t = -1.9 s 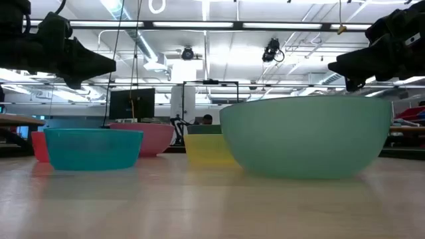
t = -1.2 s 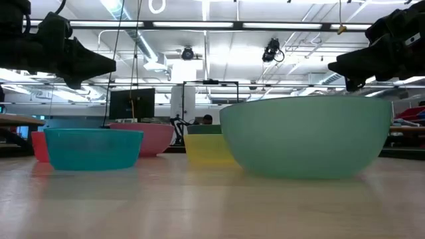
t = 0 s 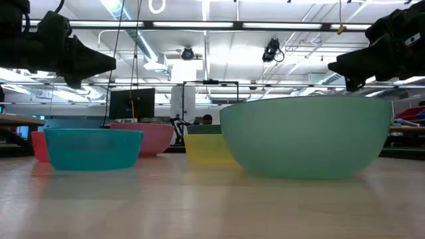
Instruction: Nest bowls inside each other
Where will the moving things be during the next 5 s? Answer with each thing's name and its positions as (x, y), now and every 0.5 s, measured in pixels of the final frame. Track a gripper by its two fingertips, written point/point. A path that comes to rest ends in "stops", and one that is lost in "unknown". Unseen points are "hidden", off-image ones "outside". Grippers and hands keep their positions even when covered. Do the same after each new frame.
robot's left gripper: (115, 66)/(114, 61) (114, 53)/(114, 47) (114, 47)/(113, 40) (113, 43)/(112, 35) (111, 35)/(110, 26) (121, 21)/(121, 16) (126, 41)/(125, 39) (125, 58)/(123, 55) (129, 76)/(127, 75) (135, 72)/(136, 69) (168, 49)/(171, 43)
robot's right gripper: (339, 60)/(332, 66) (338, 60)/(331, 63) (338, 57)/(331, 59) (341, 20)/(333, 27) outside/(334, 8) (299, 26)/(300, 29) (296, 59)/(297, 60) (299, 58)/(301, 61) (307, 72)/(309, 74) (299, 94)/(303, 94) (294, 84)/(297, 85)

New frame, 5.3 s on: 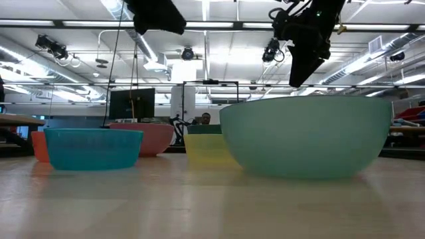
robot's left gripper: (185, 30)/(187, 24) (192, 19)/(194, 11) (200, 2)/outside outside outside (201, 2)/outside (203, 3)/outside (204, 0)/outside outside outside (145, 30)/(147, 28)
robot's right gripper: (294, 85)/(297, 86) (283, 81)/(287, 82) (283, 81)/(287, 82) (283, 81)/(286, 82) (275, 77)/(279, 79) (259, 67)/(264, 71) (247, 57)/(252, 62) (240, 49)/(246, 55) (231, 38)/(237, 45) (231, 37)/(236, 44) (284, 64)/(287, 64)

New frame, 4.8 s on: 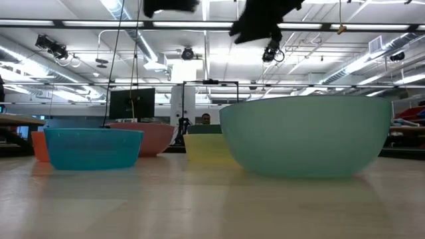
beige bowl: hidden hidden hidden hidden hidden hidden hidden (282, 85) (287, 94) (296, 109) (304, 124)
robot's left gripper: (192, 12)/(196, 6) (100, 40)/(100, 39) (119, 32)/(120, 30) (121, 32)/(123, 30) stops
robot's right gripper: (233, 37)/(238, 43) (316, 71)/(319, 71) (274, 94)/(281, 98) (266, 106)/(273, 111) (276, 126)/(283, 130) (278, 130)/(284, 133) (273, 151)/(276, 152) (268, 115)/(268, 115) (294, 7)/(294, 7) (304, 19)/(300, 40) (292, 3)/(293, 13)

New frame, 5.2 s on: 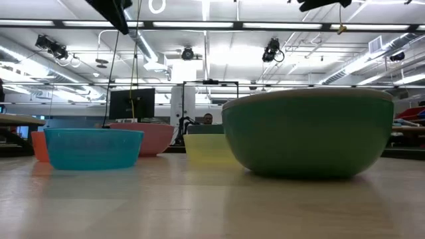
large translucent green bowl: (307, 136) (307, 136) (307, 136) (307, 136) (307, 136) (307, 136) (282, 136) (270, 135) stops
beige bowl: (307, 129) (307, 129) (307, 129) (307, 129) (307, 129) (307, 129) (282, 131) (270, 129) stops
pink bowl: (141, 139) (141, 139) (141, 139) (162, 111) (216, 41) (253, 42) (274, 71) (269, 109) (267, 117) stops
robot's left gripper: (128, 35)/(123, 31) (125, 105)/(121, 107) (126, 128)/(121, 130) (142, 127)/(142, 127) (215, 13)/(215, 13) (263, 17)/(263, 16) (266, 27)/(265, 19) outside outside outside outside
robot's right gripper: outside/(302, 7) (293, 14)/(296, 20) (289, 25)/(291, 31) (289, 25)/(291, 31) (291, 30)/(296, 33) (307, 1)/(310, 8) (305, 0)/(308, 7) (293, 22)/(297, 27) (227, 74)/(233, 78) (198, 113)/(204, 114) (190, 114)/(199, 116)

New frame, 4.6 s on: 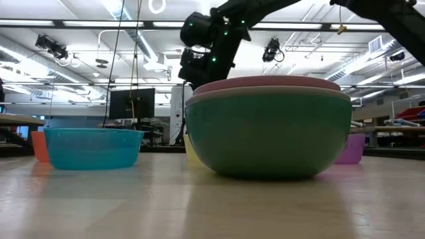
dark teal bowl: hidden hidden hidden hidden hidden (250, 4) (250, 18) (262, 38) (270, 56) (269, 66) (269, 70)
robot's left gripper: outside outside outside outside outside (125, 1)/outside (123, 20)/(121, 16) (121, 25)/(119, 22) (128, 18)/(127, 14) (126, 10)/(124, 5) (127, 10)/(125, 6)
robot's right gripper: (197, 117)/(204, 118) (189, 117)/(199, 119) (193, 123)/(202, 124) (198, 138)/(206, 137) (212, 128)/(212, 128) (239, 22)/(239, 22) outside outside outside outside (305, 47)/(304, 63)

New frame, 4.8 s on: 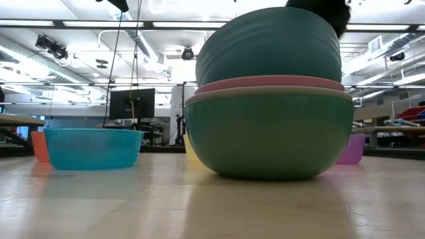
pink bowl: (270, 117) (270, 117) (270, 117) (267, 117) (264, 116) stops
dark teal bowl: (269, 66) (269, 76) (270, 86) (267, 89) (264, 89) stops
small translucent purple bowl: (335, 149) (335, 149) (335, 149) (338, 149) (343, 149) (348, 149) (324, 104) (264, 24) (278, 45) hidden hidden
robot's left gripper: (127, 10)/(125, 6) (127, 11)/(125, 6) (127, 11)/(125, 6) (129, 11)/(127, 7) (129, 11)/(127, 7) (129, 11)/(128, 7) (130, 11)/(128, 7) (130, 12)/(129, 7) (130, 12)/(129, 7) (82, 5)/outside (55, 99)/(39, 97)
robot's right gripper: (291, 22)/(290, 40) (275, 17)/(276, 37) (327, 97)/(330, 95) (328, 110)/(334, 109) (329, 136)/(336, 134) (332, 158)/(336, 156) (314, 109)/(314, 109) outside outside/(262, 13) (291, 1)/(295, 16) outside

